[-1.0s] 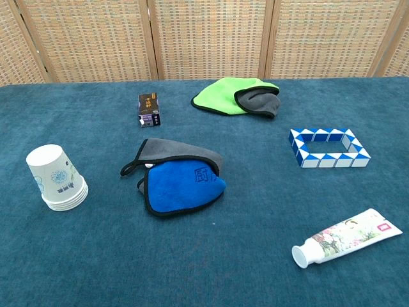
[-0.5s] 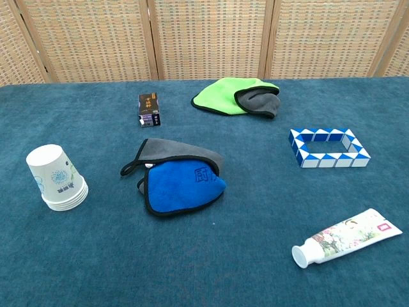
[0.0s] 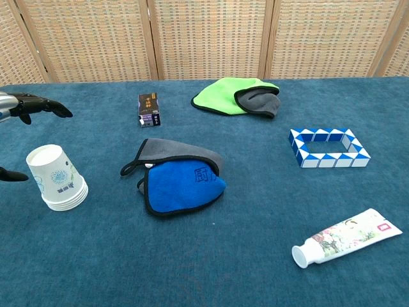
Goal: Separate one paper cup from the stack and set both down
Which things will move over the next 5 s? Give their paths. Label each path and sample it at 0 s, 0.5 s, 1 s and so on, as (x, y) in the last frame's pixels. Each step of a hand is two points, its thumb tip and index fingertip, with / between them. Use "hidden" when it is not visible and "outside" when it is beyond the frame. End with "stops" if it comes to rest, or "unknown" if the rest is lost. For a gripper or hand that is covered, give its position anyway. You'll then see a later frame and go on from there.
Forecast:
stack of white paper cups: (58, 177) (58, 177) (58, 166) (61, 145) (125, 88) (213, 64) (236, 65) (259, 78) (272, 83) (280, 85) (281, 86)
white paper cup with flower print: (59, 182) (59, 182) (61, 171) (66, 150) (131, 91) (220, 65) (243, 65) (265, 78) (279, 84) (286, 85) (287, 86)
left robot hand: (27, 178)/(72, 116) (40, 184)/(72, 145) (46, 174)/(64, 140) (52, 151)/(62, 117) (107, 84)/(112, 61) (197, 52)/(195, 44) (220, 58)/(216, 56) (243, 69)/(236, 63) (257, 74)/(250, 67) (265, 75)/(257, 69) (266, 78)/(259, 72)
right robot hand: outside outside outside outside outside outside (408, 69)/(395, 15) (369, 79)/(343, 28) (333, 77)/(312, 37) (313, 76)/(297, 50) (311, 76)/(302, 60)

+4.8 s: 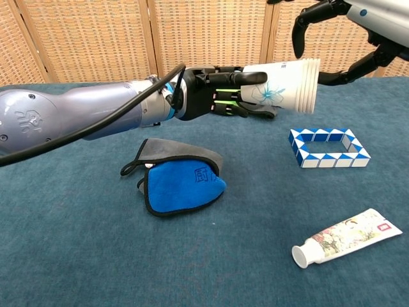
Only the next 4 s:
stack of white paper cups: (281, 86) (280, 86) (279, 87) (254, 80) (182, 78) (99, 89) (62, 126) (69, 145) (69, 145)
white paper cup with flower print: (288, 86) (286, 86) (286, 87) (309, 81) (344, 93) (372, 120) (378, 147) (389, 175) (389, 175)
left robot hand: (267, 77)/(259, 71) (266, 80)/(258, 73) (266, 81)/(258, 75) (242, 75)/(235, 70) (170, 74)/(169, 64) (87, 89)/(93, 68) (46, 123)/(61, 93) (33, 124)/(57, 65) outside
right robot hand: (312, 76)/(298, 57) (311, 75)/(307, 65) (311, 76)/(312, 69) (341, 68)/(344, 61) (379, 77)/(379, 69) (401, 100)/(394, 94) (398, 114)/(374, 95) (408, 86)/(376, 37) outside

